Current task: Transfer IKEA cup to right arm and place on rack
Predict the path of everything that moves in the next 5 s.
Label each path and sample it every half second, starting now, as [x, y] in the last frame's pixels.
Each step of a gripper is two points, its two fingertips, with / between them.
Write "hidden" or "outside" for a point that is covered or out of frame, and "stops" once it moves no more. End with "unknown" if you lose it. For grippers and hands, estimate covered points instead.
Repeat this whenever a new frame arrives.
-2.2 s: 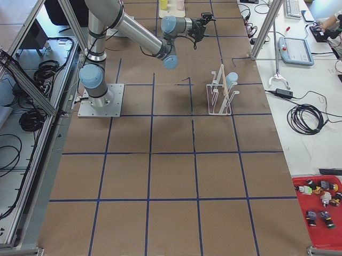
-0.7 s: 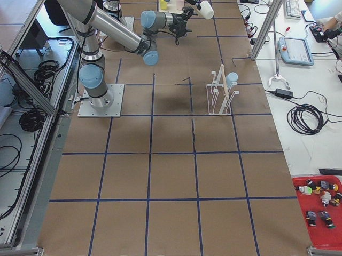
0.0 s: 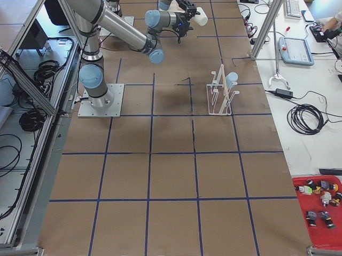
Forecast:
white IKEA cup: [200, 17] [200, 18] [200, 19] [201, 20] [201, 20] [201, 20] [202, 20] [204, 22] [212, 29] [224, 42] [236, 57]
robot's left gripper: [195, 16]/[195, 16] [195, 16]/[195, 16] [195, 16]/[195, 16] [195, 16]/[195, 16] [195, 16]/[195, 16] [197, 16]/[194, 15] [200, 13]/[191, 11] [201, 3]/[195, 1] outside outside outside
robot's right gripper: [200, 15]/[193, 29] [203, 14]/[196, 26] [205, 14]/[198, 27] [206, 15]/[198, 28] [206, 16]/[200, 26] [207, 15]/[202, 24] [206, 15]/[201, 24] [209, 17]/[204, 26] [219, 26]/[216, 37] [230, 35]/[229, 47] [240, 50]/[241, 61]

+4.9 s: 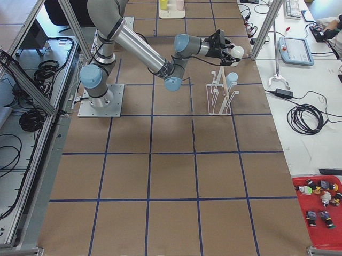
white IKEA cup: [236, 54] [241, 74] [243, 84] [242, 85] [240, 86] [237, 90] [234, 95] stops
robot's right gripper: [239, 47]/[240, 58] [246, 68]/[248, 78] [247, 81]/[249, 90] [246, 81]/[248, 90] [244, 80]/[246, 89] [242, 83]/[244, 92] [242, 81]/[244, 93] [243, 72]/[246, 85] [238, 63]/[239, 77] [223, 58]/[224, 71] [201, 52]/[201, 64]

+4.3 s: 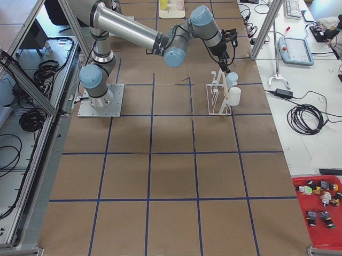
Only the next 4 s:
robot's right gripper: [230, 59]/[231, 72] [207, 55]/[207, 67] [196, 41]/[196, 52] [191, 31]/[191, 42] [185, 32]/[185, 42] stops

